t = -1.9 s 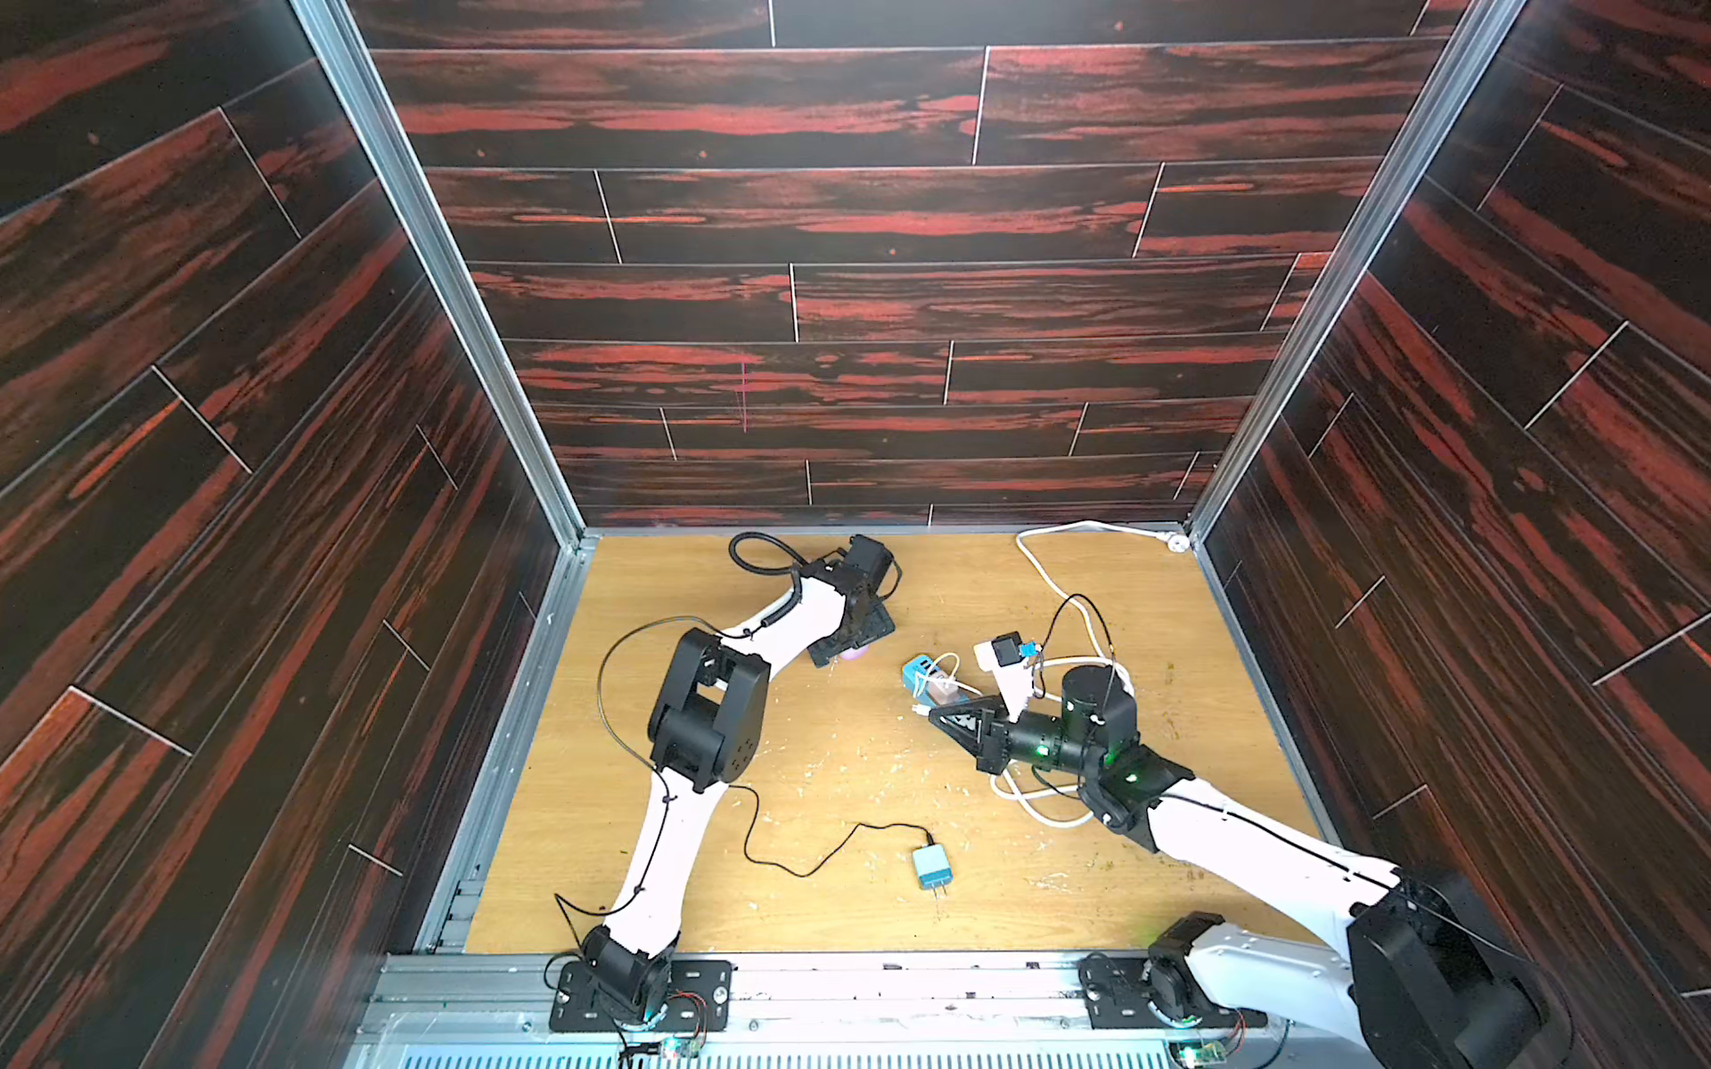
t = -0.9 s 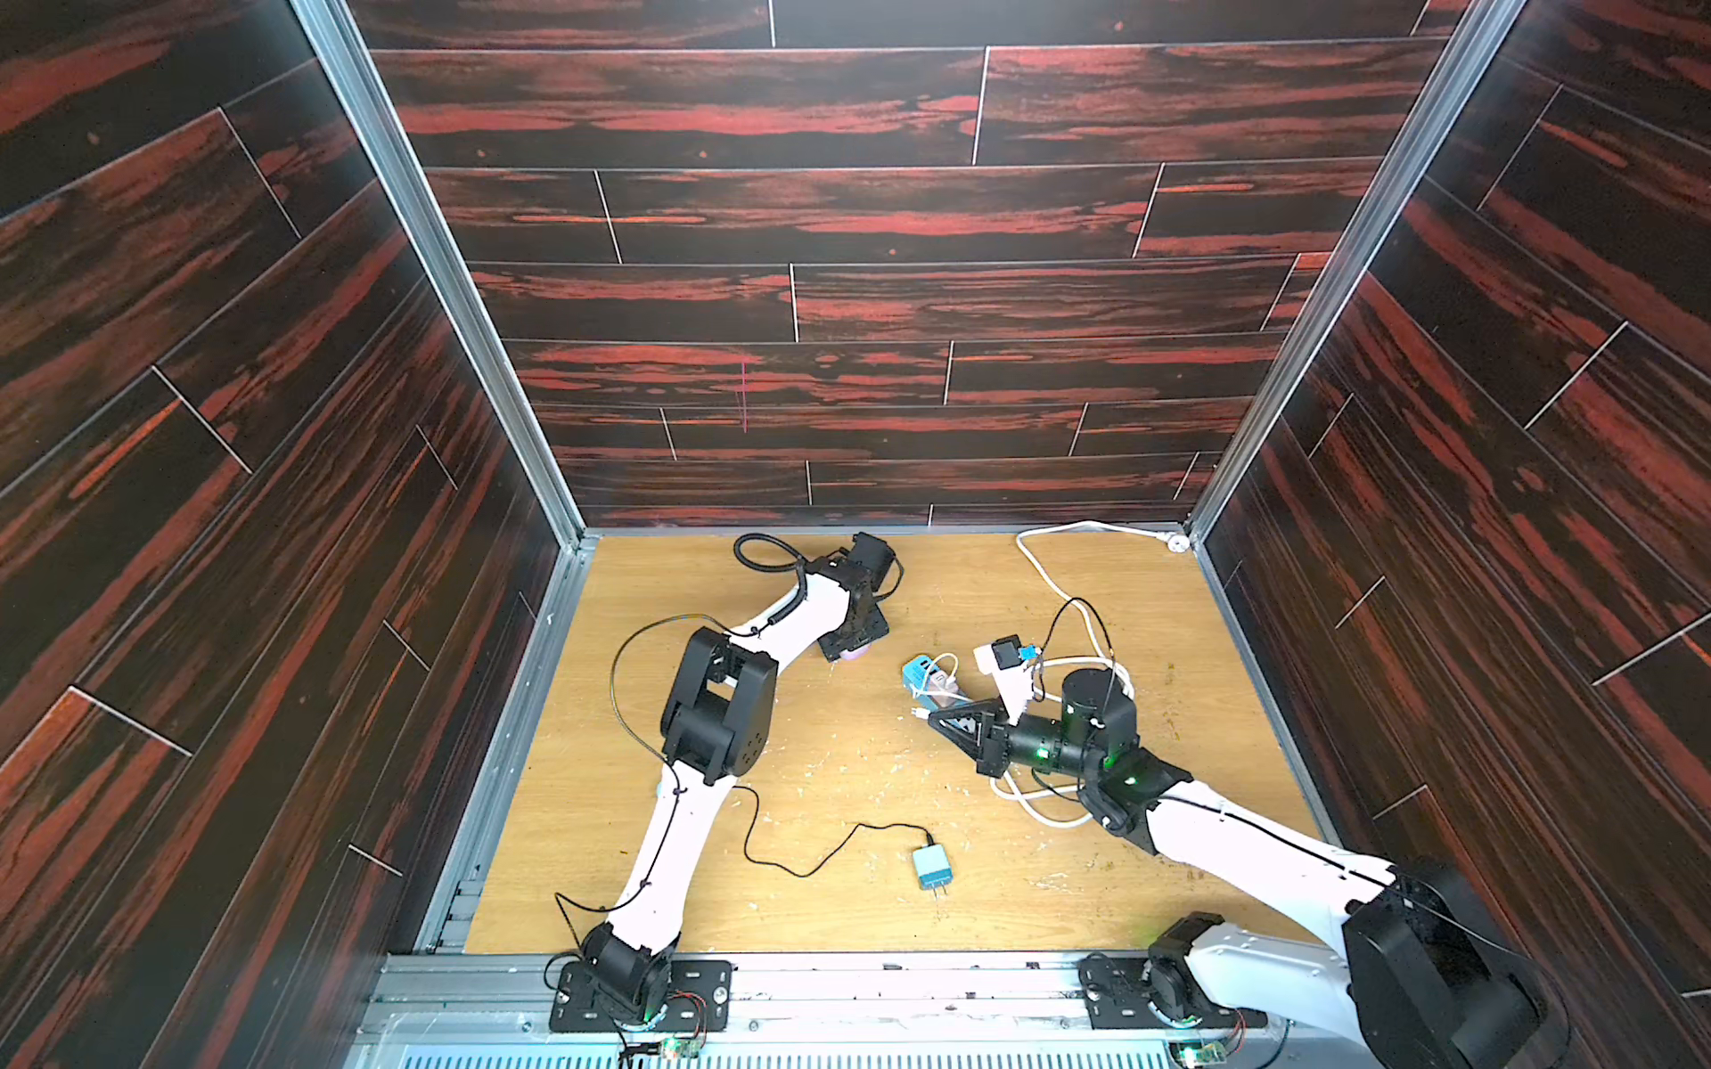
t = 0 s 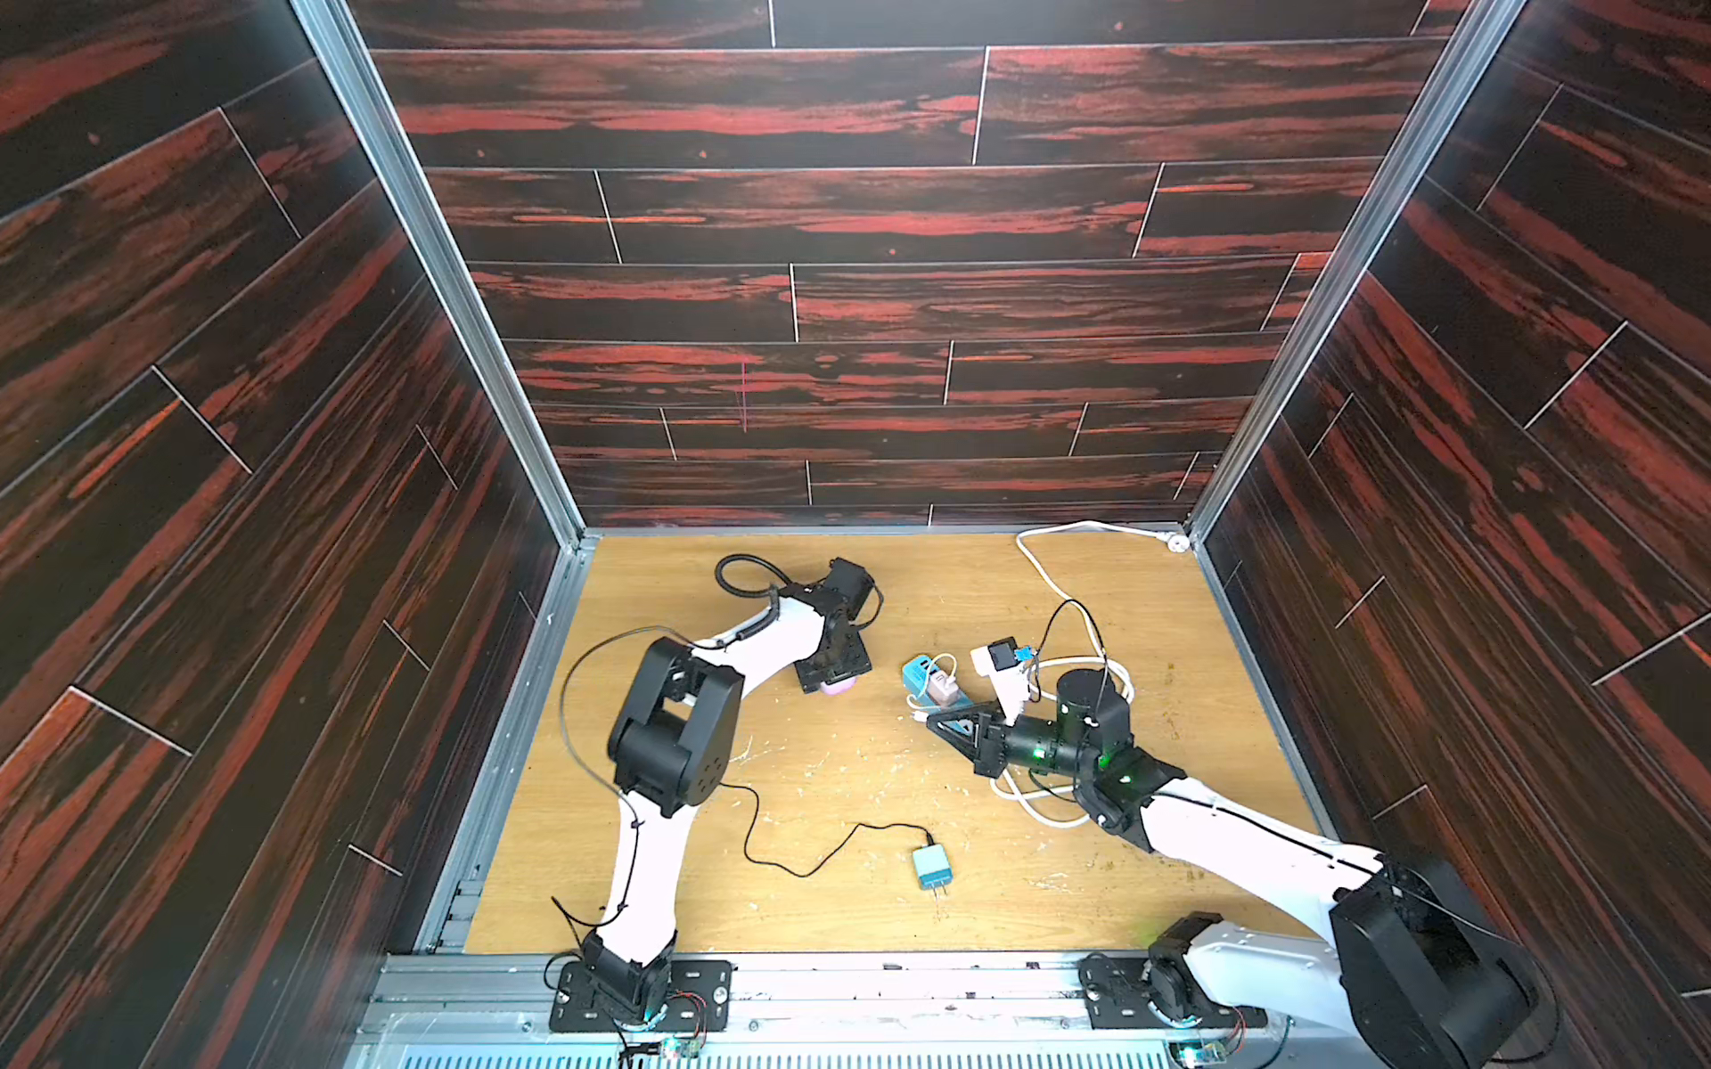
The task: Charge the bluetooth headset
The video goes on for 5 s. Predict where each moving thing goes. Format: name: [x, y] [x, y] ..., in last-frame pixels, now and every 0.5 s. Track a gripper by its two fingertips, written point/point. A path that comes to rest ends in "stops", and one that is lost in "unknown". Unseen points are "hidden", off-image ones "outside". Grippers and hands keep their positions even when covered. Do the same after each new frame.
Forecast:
pink earbud case: [837, 679] hidden hidden [821, 647] [829, 644] [842, 640] stops
robot's left gripper: [821, 681]/[855, 668] [809, 661]/[843, 643] [790, 670]/[819, 643] [802, 668]/[822, 635] [823, 657]/[838, 622] [833, 652]/[846, 617] stops
robot's right gripper: [929, 721]/[929, 721] [915, 719]/[915, 718] [884, 693]/[885, 692] [878, 667]/[879, 667] stops

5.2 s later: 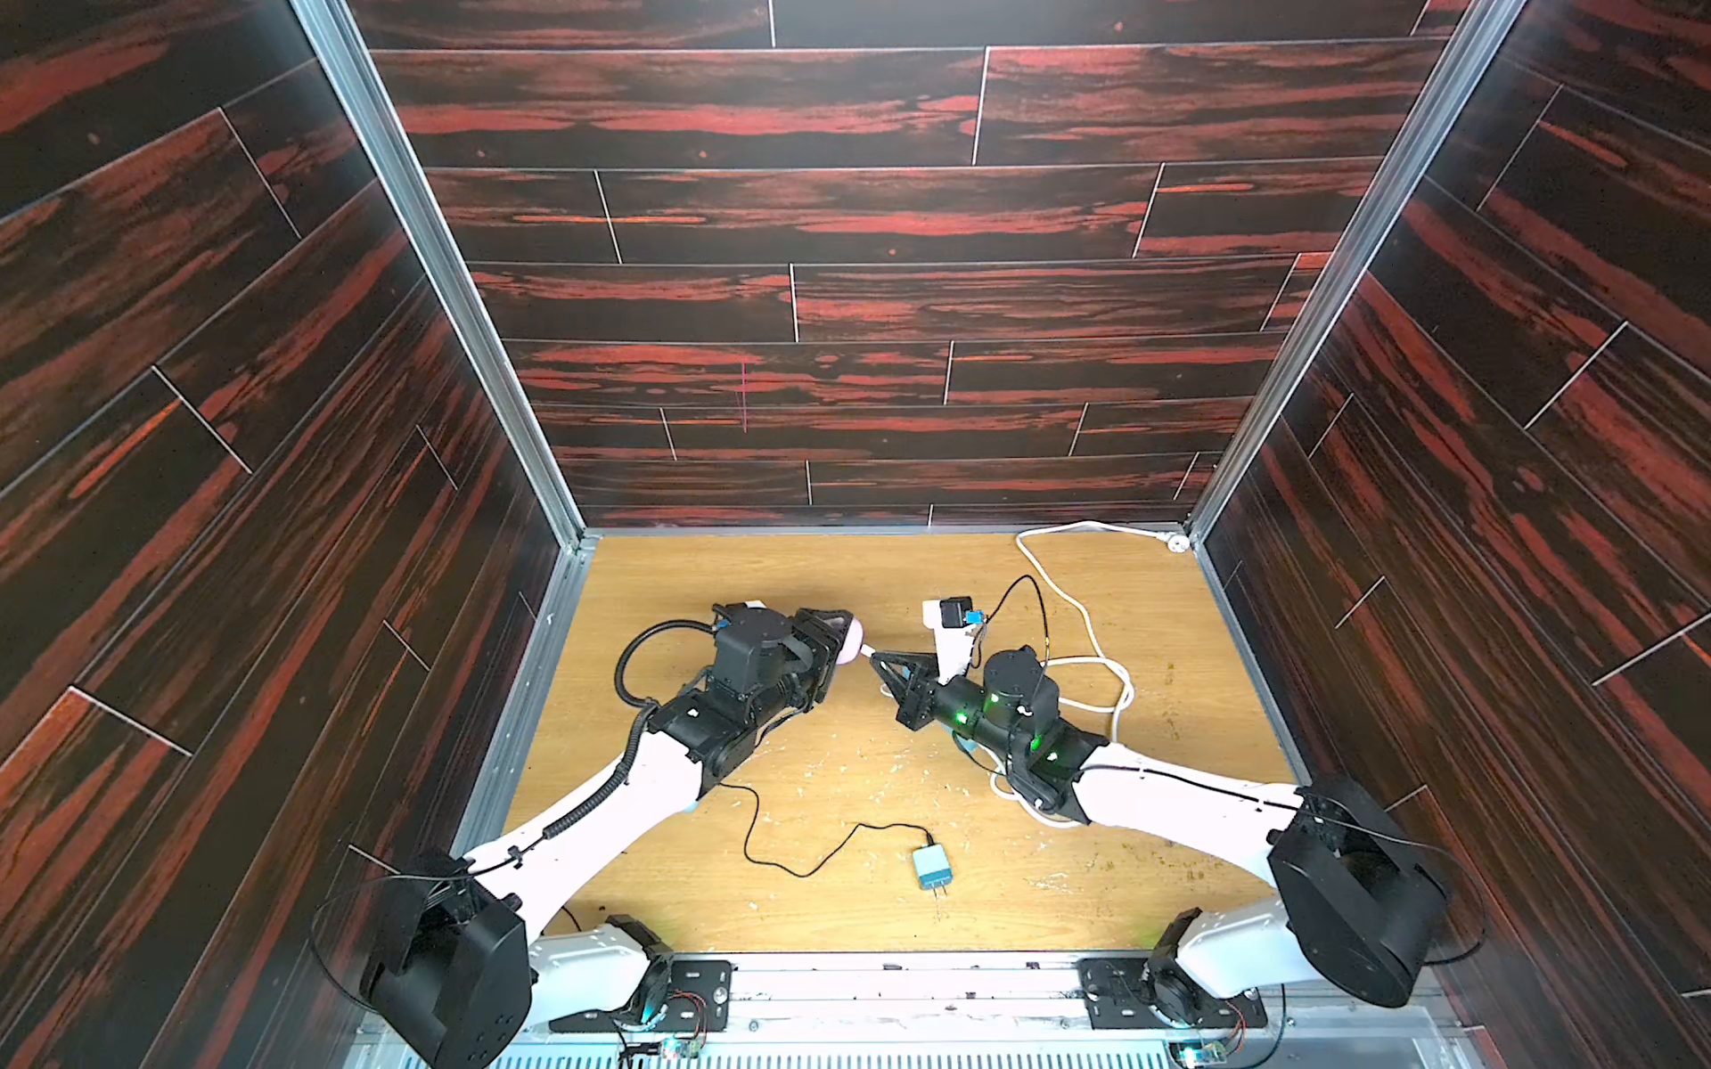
pink earbud case: [847, 639] [850, 633] [848, 630] [846, 626] [845, 625] [847, 625] [846, 634] hidden hidden hidden [762, 691]
thin white charging cable: [904, 671] [904, 668] [902, 666] [901, 665] [901, 665] [901, 665] [894, 680] [878, 692] stops
robot's left gripper: [839, 652]/[851, 617] [843, 648]/[855, 614] [839, 643]/[852, 610] [838, 641]/[851, 608] [838, 638]/[852, 605] [840, 636]/[854, 603] [843, 647]/[859, 615] [785, 663]/[806, 632] [742, 685]/[768, 656] [747, 689]/[774, 663] [746, 700]/[775, 676]
robot's right gripper: [873, 657]/[873, 657] [871, 650]/[871, 650] [866, 645]/[866, 645] [864, 644]/[864, 644] [865, 641]/[865, 640] [866, 639]/[868, 639] [869, 651]/[879, 646] [893, 674]/[914, 666] [910, 705]/[935, 696] stops

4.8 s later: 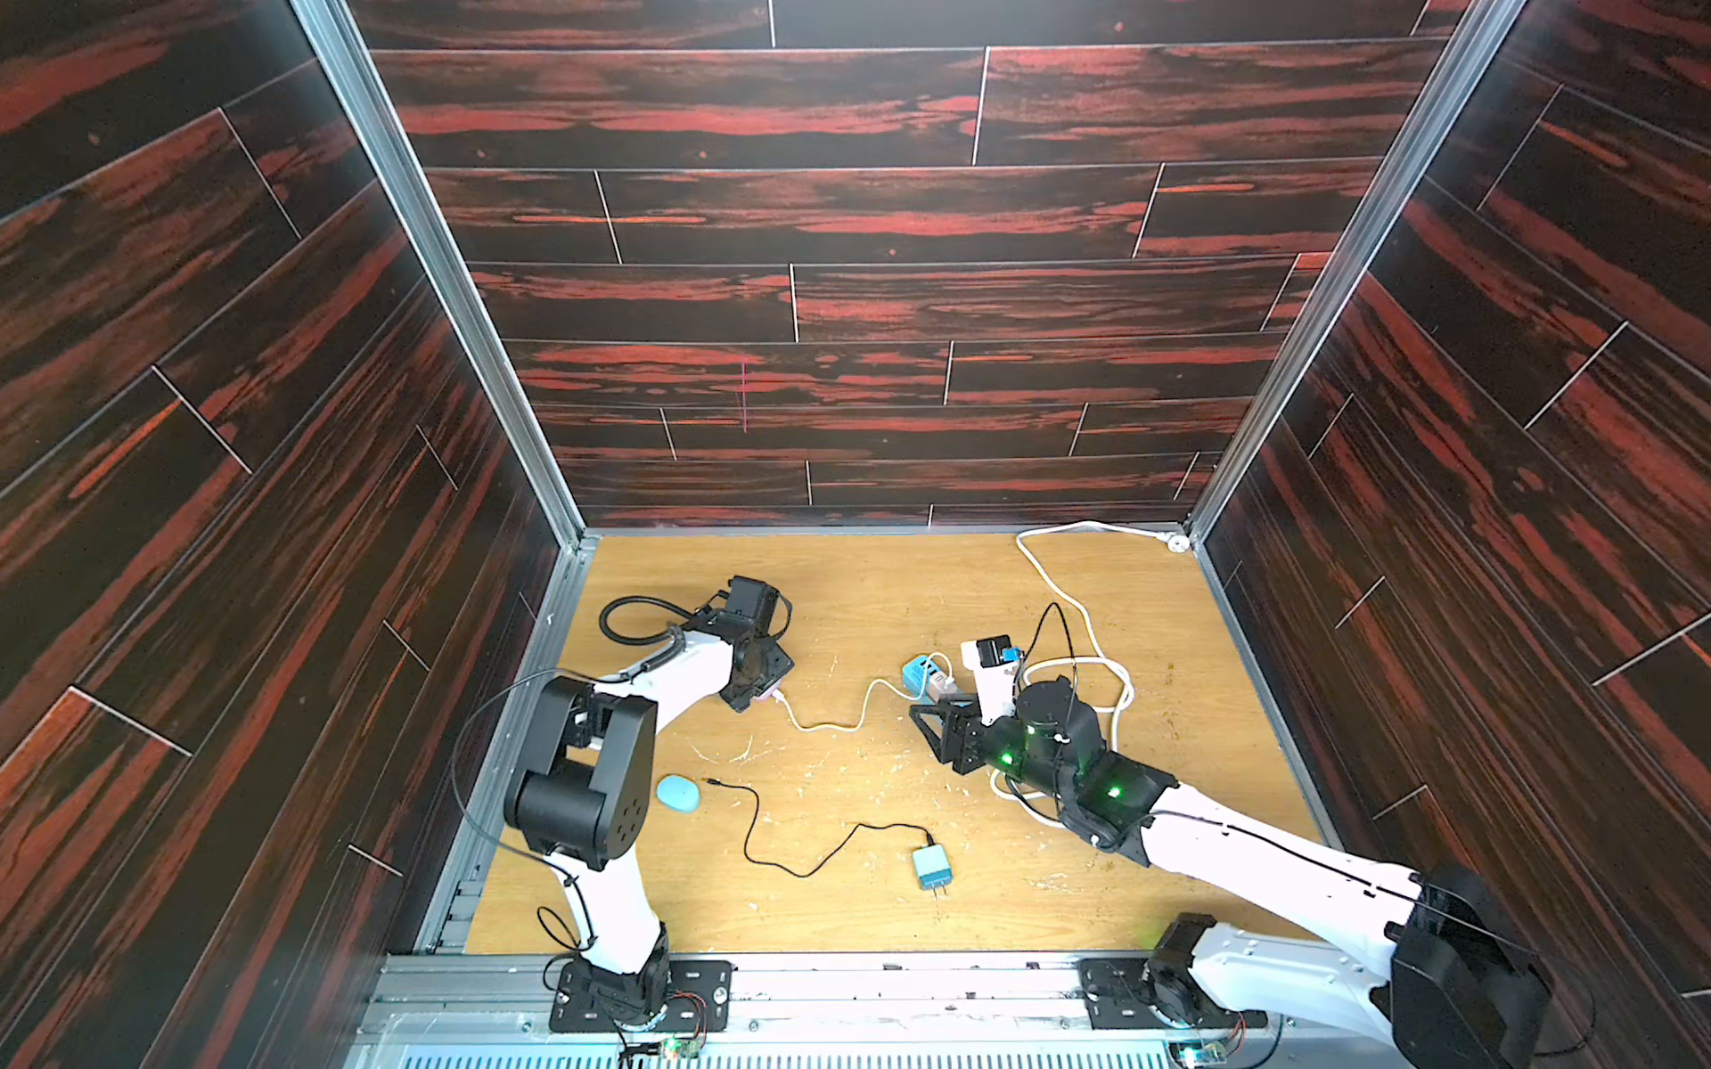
teal charger plug: [930, 866] [930, 866] [930, 866] [930, 866] [930, 866] [933, 866] [935, 866] [927, 825] [912, 783] [907, 766] [898, 754]
thin black charging cable: [807, 836] [807, 836] [807, 836] [807, 836] [807, 836] [807, 836] [807, 836] [809, 819] [812, 792] [813, 773] [810, 762]
robot's left gripper: [748, 691]/[776, 667] [744, 705]/[777, 679] [734, 689]/[771, 662] [759, 713]/[798, 693] [781, 768]/[818, 752] [786, 771]/[823, 754] [785, 778]/[822, 760] [793, 771]/[828, 755] [837, 759]/[869, 753] [853, 760]/[888, 758] [866, 765]/[903, 764]
robot's right gripper: [911, 710]/[938, 701] [911, 711]/[937, 702] [915, 713]/[942, 704] [924, 757]/[958, 748] [920, 837]/[957, 825] [911, 864]/[949, 849] [915, 862]/[945, 851] [912, 826]/[936, 820] [902, 768]/[923, 769] [884, 750]/[903, 753] [882, 741]/[901, 745]

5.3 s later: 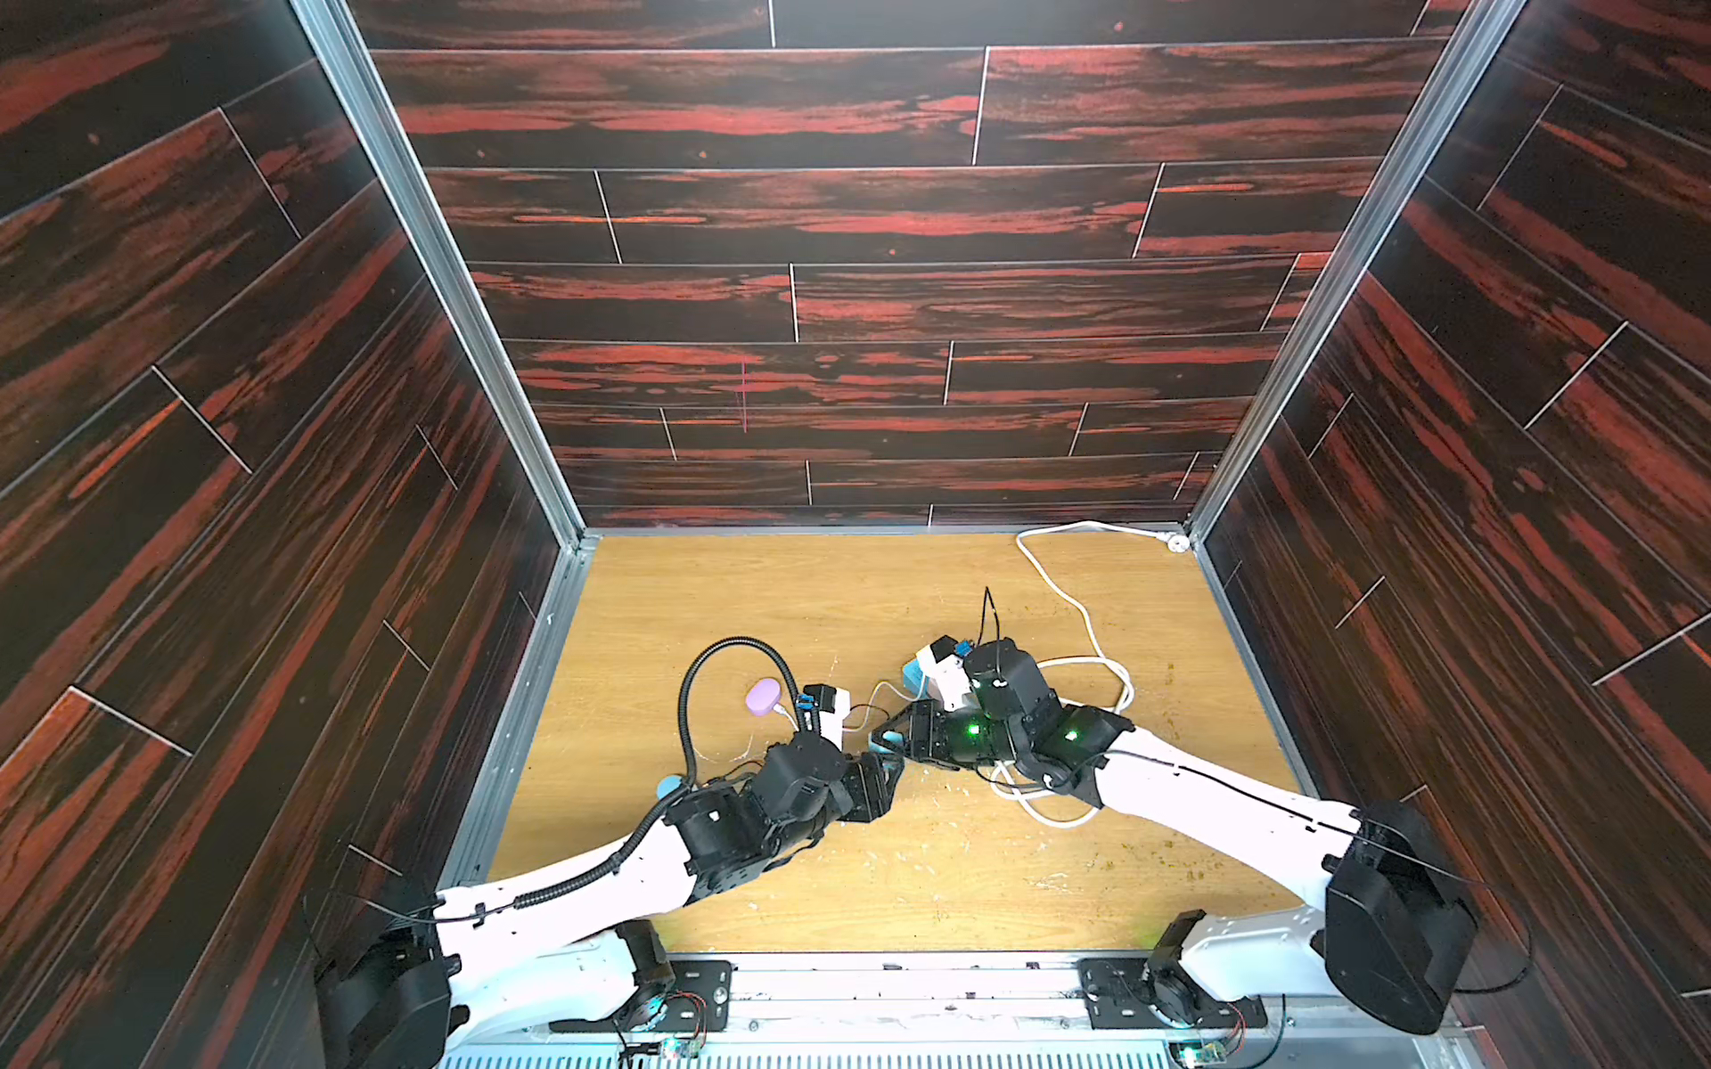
teal charger plug: [888, 748] [883, 750] [880, 755] [884, 768] [899, 779] [913, 790] [914, 799] [916, 806] [916, 799] [914, 790] [912, 784]
thin black charging cable: [807, 759] [807, 759] [808, 761] [813, 766] [820, 772] [828, 777] stops
robot's left gripper: [867, 763]/[902, 763] [879, 757]/[895, 757] [871, 766]/[888, 768] [879, 779]/[893, 784] [900, 787]/[912, 794] [911, 797]/[921, 804] [912, 804]/[921, 812] [908, 804]/[920, 814] [847, 781]/[872, 791] [842, 801]/[875, 812] [859, 801]/[893, 815]
robot's right gripper: [875, 736]/[892, 742] [872, 733]/[888, 739] [914, 728]/[931, 730] [921, 760]/[924, 751] [918, 772]/[914, 759] [915, 777]/[909, 766] [912, 793]/[906, 783] [913, 797]/[909, 788] [915, 778]/[914, 771] stops

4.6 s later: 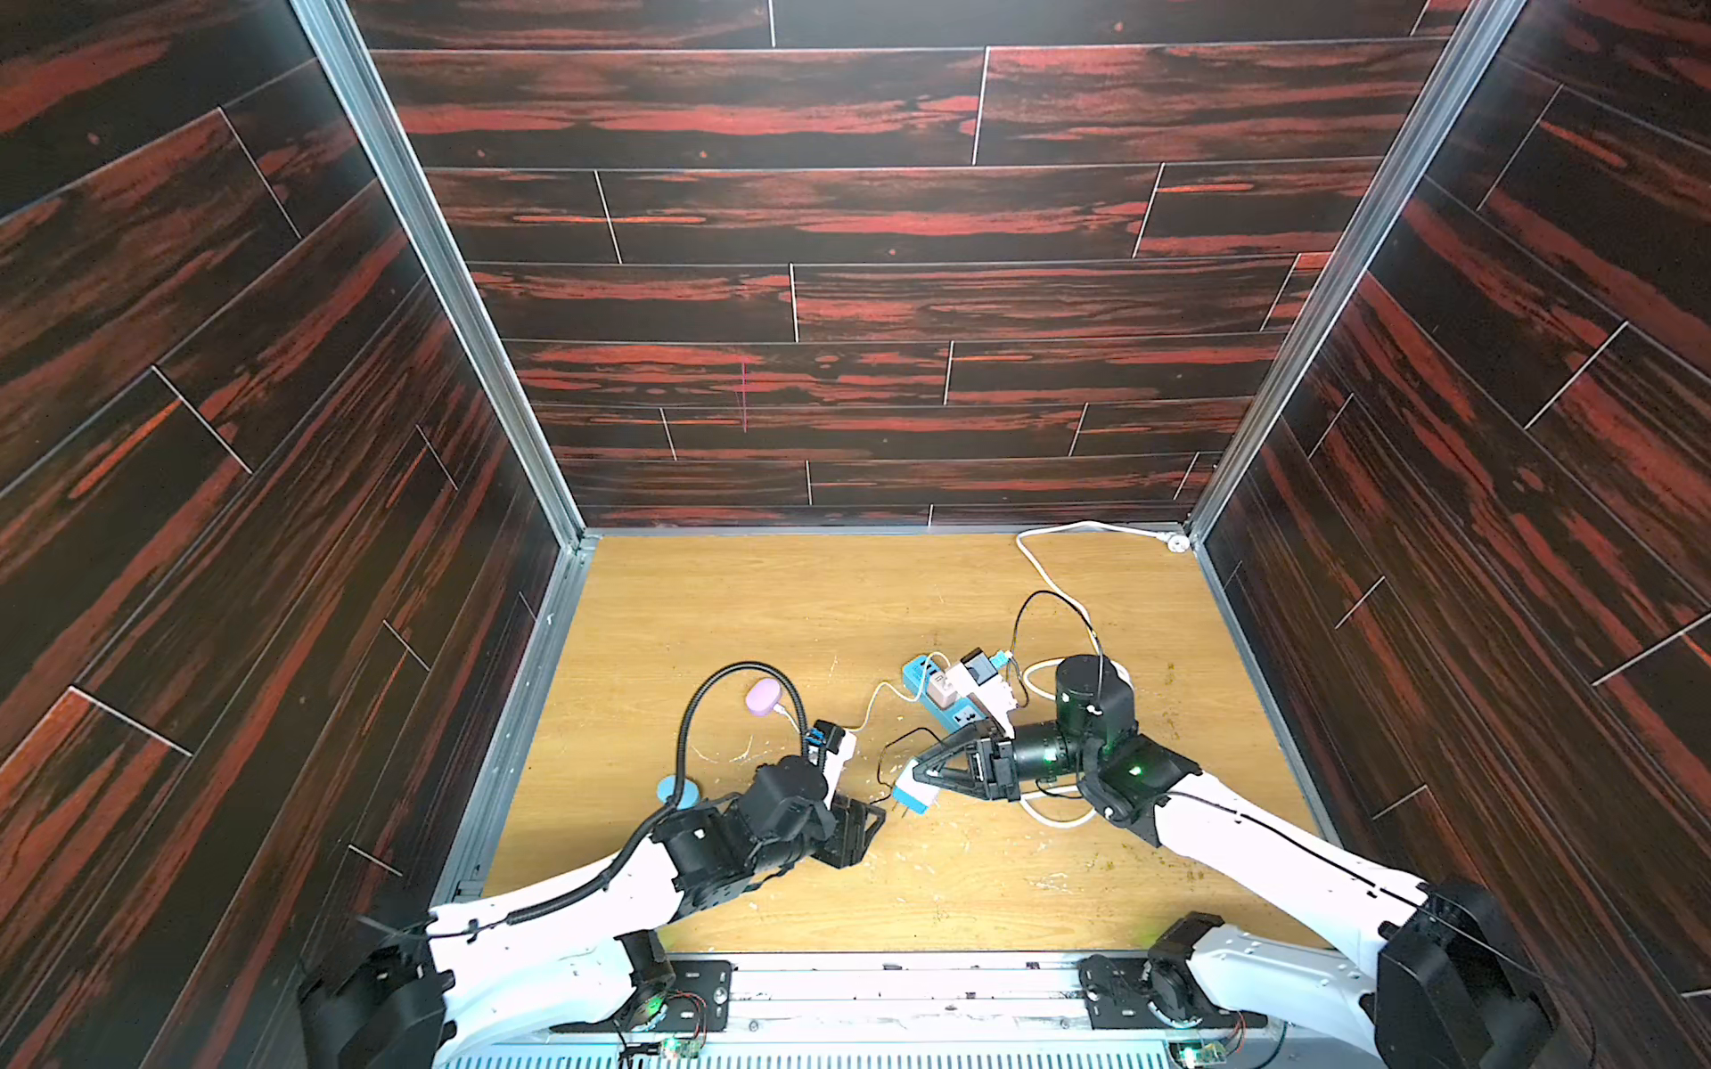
teal charger plug: [914, 788] [912, 783] [909, 781] [931, 765] [954, 748] [969, 734] [973, 724] stops
thin black charging cable: [834, 780] [837, 778] [839, 775] [845, 767] [852, 759] [859, 751] [867, 745] stops
robot's left gripper: [849, 803]/[883, 816] [860, 800]/[892, 814] [877, 797]/[887, 801] [862, 785]/[862, 785] [849, 771]/[850, 772] [872, 760]/[873, 761] stops
robot's right gripper: [914, 773]/[914, 767] [913, 767]/[912, 760] [912, 764]/[911, 757] [919, 764]/[921, 757] [939, 744]/[948, 738] [966, 723]/[979, 718] [971, 707]/[985, 701] [965, 701]/[979, 694] stops

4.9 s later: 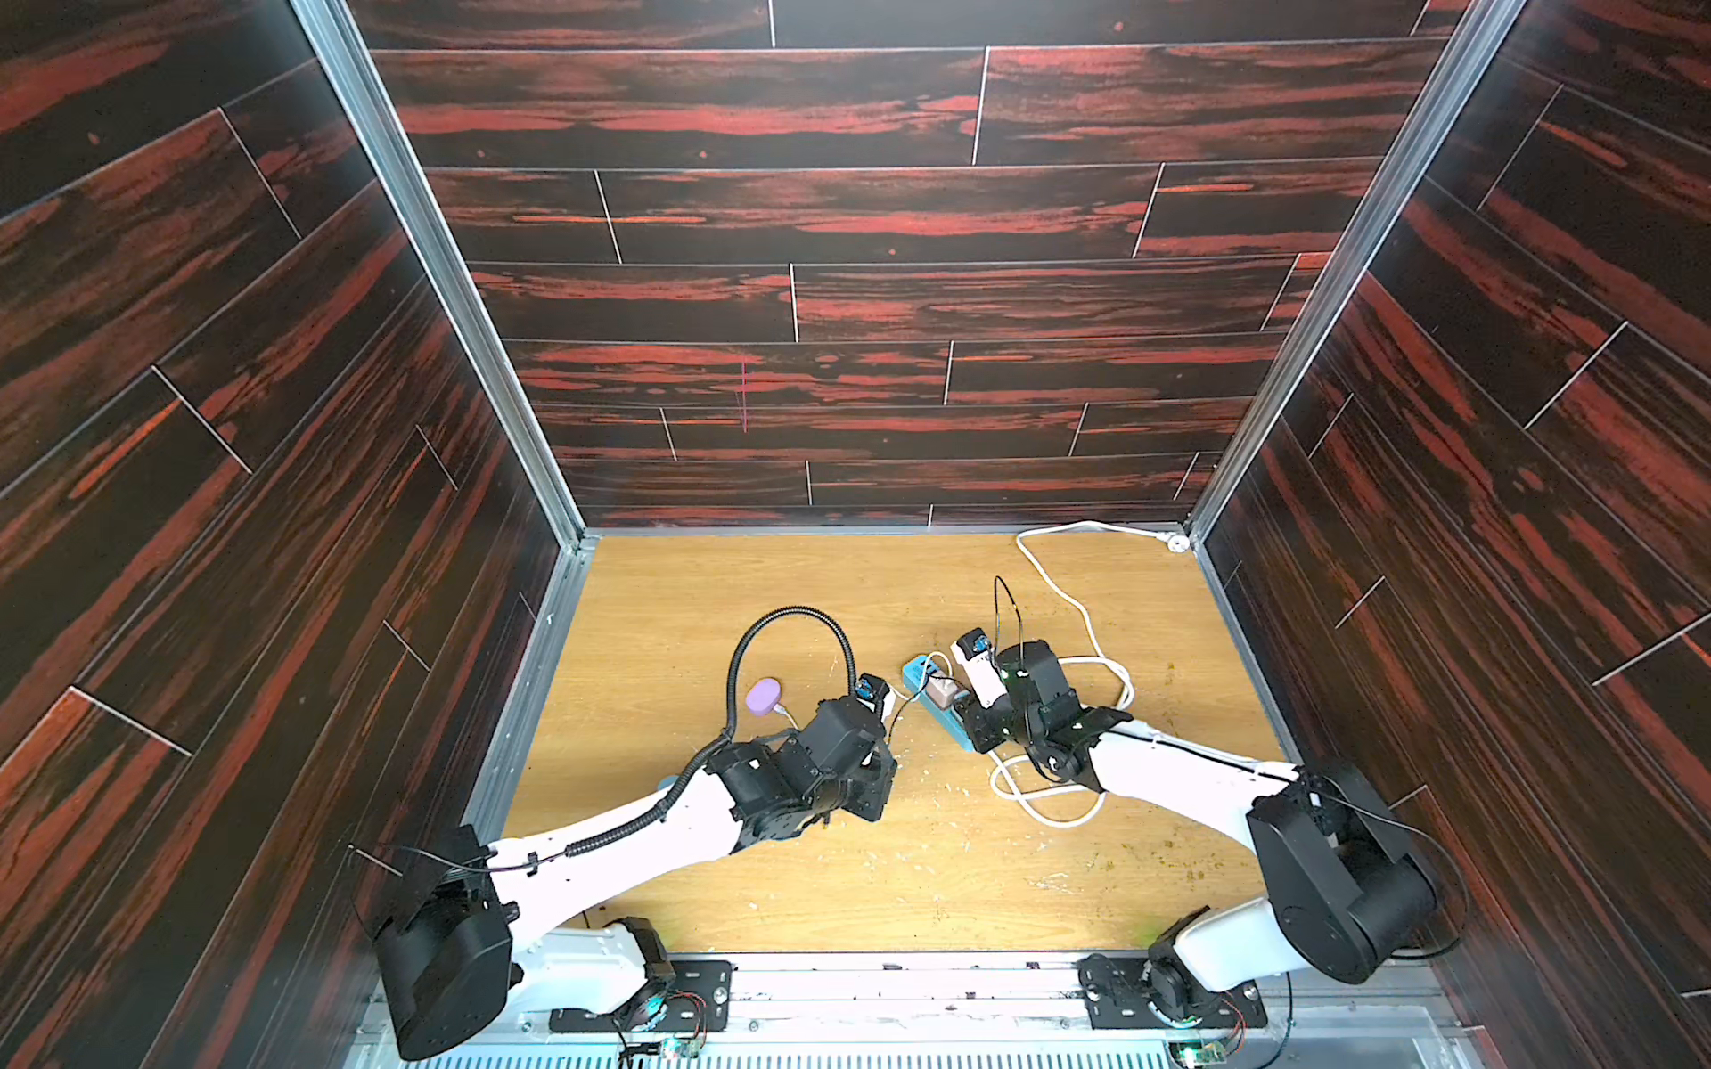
robot's right gripper: [957, 704]/[970, 697] [954, 706]/[967, 699] [948, 707]/[961, 700] [942, 704]/[955, 698] [939, 704]/[952, 698] [938, 704]/[951, 698] [935, 707]/[949, 701] [937, 721]/[957, 713] [952, 716]/[974, 708] [916, 810]/[933, 795] [889, 799]/[903, 786]

